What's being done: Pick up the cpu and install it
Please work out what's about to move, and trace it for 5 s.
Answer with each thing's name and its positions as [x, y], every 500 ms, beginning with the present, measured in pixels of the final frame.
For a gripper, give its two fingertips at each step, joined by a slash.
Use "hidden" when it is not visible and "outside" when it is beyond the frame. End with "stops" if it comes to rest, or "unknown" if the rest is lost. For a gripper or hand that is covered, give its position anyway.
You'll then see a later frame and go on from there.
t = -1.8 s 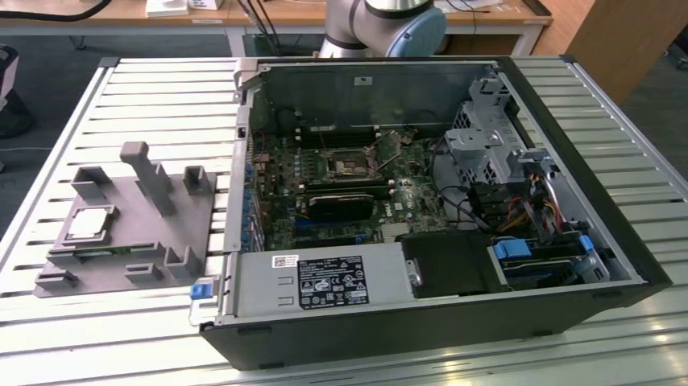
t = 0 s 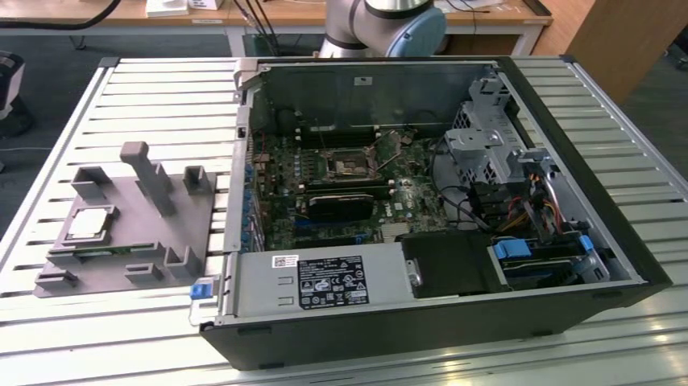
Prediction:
gripper: [25, 170]/[24, 170] [26, 171]/[25, 171] [31, 172]/[22, 172] [42, 172]/[13, 173] [49, 172]/[4, 173] [51, 172]/[3, 173] stops

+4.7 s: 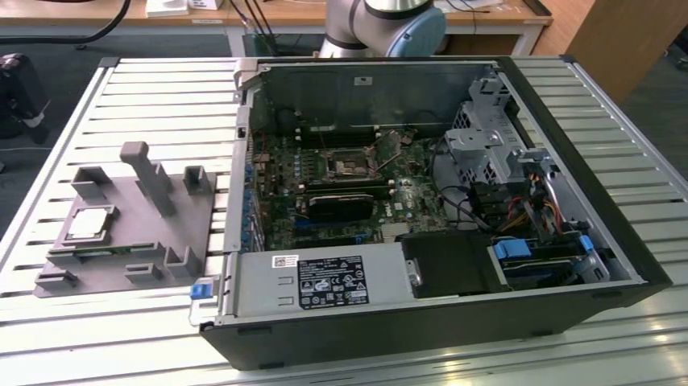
gripper: [54, 175]/[6, 176] [55, 175]/[6, 177] [55, 176]/[7, 177] [58, 179]/[10, 180] [59, 182]/[12, 183] [61, 184]/[14, 186] [63, 186]/[16, 187] [64, 186]/[17, 188] stops

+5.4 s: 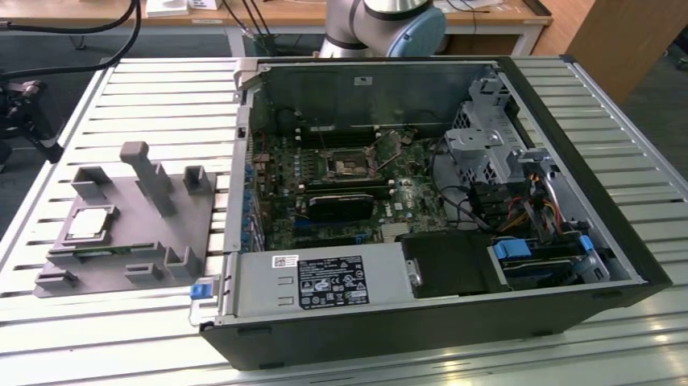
gripper: [67, 190]/[21, 192] [68, 191]/[22, 193] [69, 192]/[23, 194] [70, 193]/[25, 195] [71, 194]/[26, 196] [76, 195]/[21, 197] [76, 196]/[21, 199] [77, 197]/[22, 200] [78, 198]/[23, 201] stops

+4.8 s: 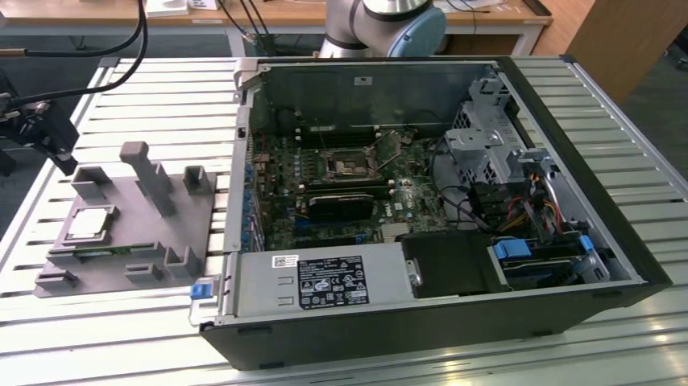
gripper: [81, 201]/[27, 204] [82, 202]/[28, 205] [83, 204]/[29, 206] [85, 208]/[32, 210] [88, 212]/[35, 215] [90, 213]/[37, 217] [92, 215]/[39, 219] [93, 216]/[41, 221] stops

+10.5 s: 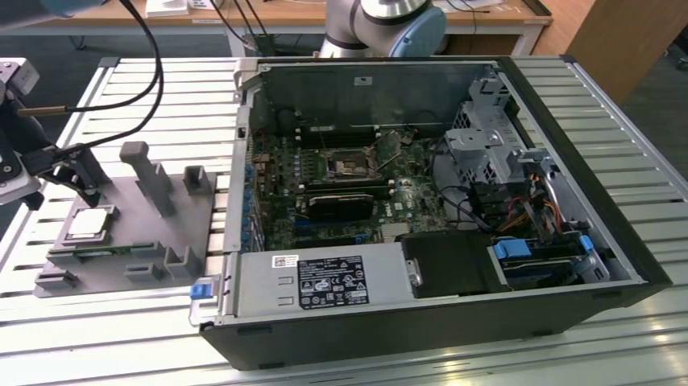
gripper: [104, 229]/[54, 233] [104, 230]/[55, 234] [105, 230]/[55, 234] [106, 231]/[56, 235] [107, 234]/[58, 238] [108, 236]/[59, 240] [108, 236]/[60, 240] [109, 237]/[60, 241] [110, 238]/[62, 242] [112, 239]/[64, 243] [114, 241]/[67, 245]

